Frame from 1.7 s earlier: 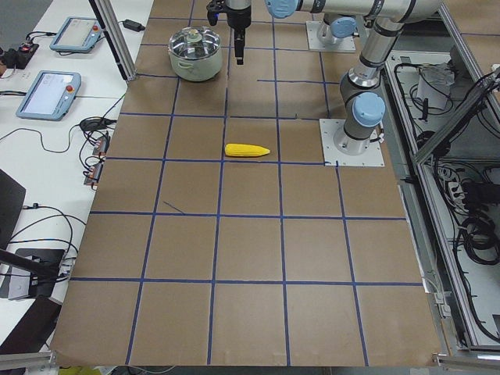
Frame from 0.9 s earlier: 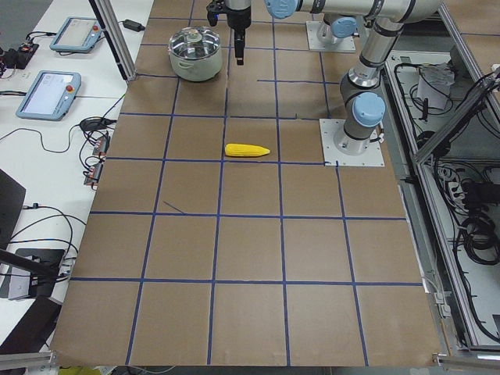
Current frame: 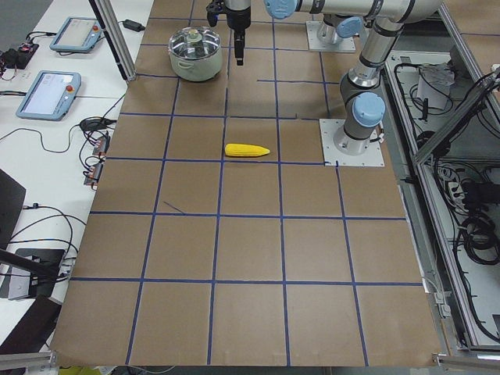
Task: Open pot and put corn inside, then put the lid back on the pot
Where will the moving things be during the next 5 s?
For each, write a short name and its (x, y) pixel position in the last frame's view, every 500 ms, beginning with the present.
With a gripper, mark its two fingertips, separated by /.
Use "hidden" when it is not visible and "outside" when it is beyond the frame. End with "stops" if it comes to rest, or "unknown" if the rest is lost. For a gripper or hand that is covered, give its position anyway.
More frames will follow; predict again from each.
glass pot lid: (195, 41) (195, 41) (195, 41) (195, 41) (195, 41) (194, 38) (193, 33) (197, 15) (218, 4) (241, 0) (241, 1)
robot's left gripper: (240, 66)/(241, 50) (240, 66)/(241, 50) (240, 67)/(241, 51) (240, 67)/(241, 52) (241, 68)/(241, 52) (241, 68)/(241, 53) (240, 69)/(241, 53) (240, 71)/(242, 55) (238, 107)/(241, 89) (234, 145)/(238, 128) (233, 156)/(237, 139)
robot's right gripper: (216, 9)/outside (198, 24)/(196, 13) (191, 34)/(189, 22) (192, 39)/(190, 28) (196, 43)/(194, 32) (195, 42)/(194, 35) (194, 39)/(193, 33) (197, 13)/(196, 7) outside outside outside

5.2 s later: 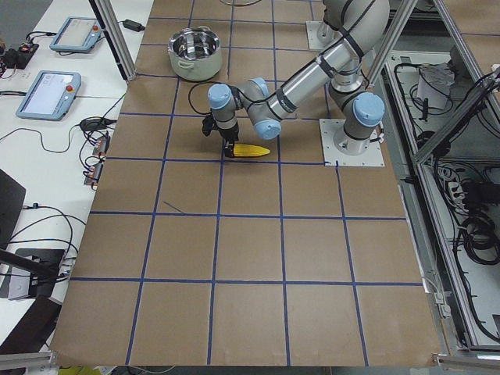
glass pot lid: (241, 1) (234, 1) (229, 1) (224, 1) hidden hidden hidden hidden hidden hidden (191, 20)
yellow corn cob: (247, 150) (246, 147) (236, 121) (220, 92) (204, 65) (195, 45) (194, 45) (194, 47) (194, 49) stops
robot's left gripper: (233, 157)/(237, 141) (234, 156)/(236, 146) (228, 134)/(229, 129) (211, 96)/(212, 91) (184, 61)/(185, 57) (185, 46)/(186, 42) (184, 46)/(185, 41) (180, 48)/(184, 35) (178, 55)/(184, 40) (200, 61)/(206, 46) (229, 58)/(233, 42)
robot's right gripper: outside outside outside outside outside outside outside outside outside outside (196, 13)/(195, 8)

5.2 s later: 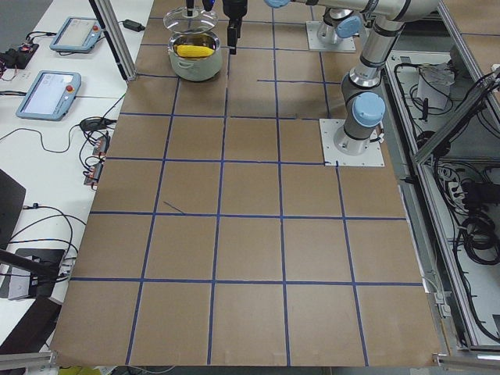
glass pot lid: (191, 20) (189, 30) (188, 38) (191, 41) (190, 42) (192, 41) stops
robot's left gripper: (233, 55)/(237, 40) (229, 54)/(231, 39) (223, 57)/(226, 42) stops
robot's right gripper: (191, 18)/(190, 12) (187, 29)/(186, 23) (189, 37)/(188, 31) (191, 40)/(190, 34) (191, 41)/(190, 35) (193, 40)/(192, 34) (195, 40)/(194, 34) (196, 41)/(195, 34) (193, 37)/(191, 29) (190, 36)/(188, 24) (198, 40)/(195, 29)

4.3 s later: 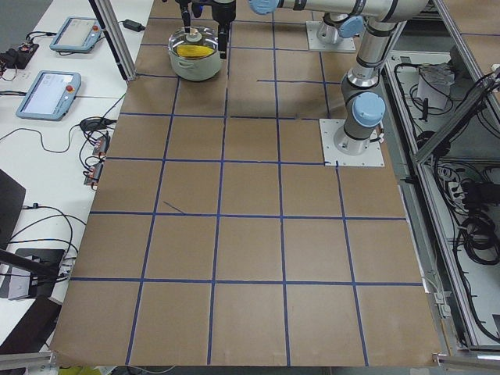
robot's right gripper: (189, 34)/(187, 23) (195, 39)/(193, 28) (201, 40)/(198, 29) (201, 40)/(198, 29) (199, 41)/(196, 30) (196, 40)/(193, 29) (199, 43)/(196, 32) (197, 38)/(194, 27) (191, 15)/(189, 4) outside outside

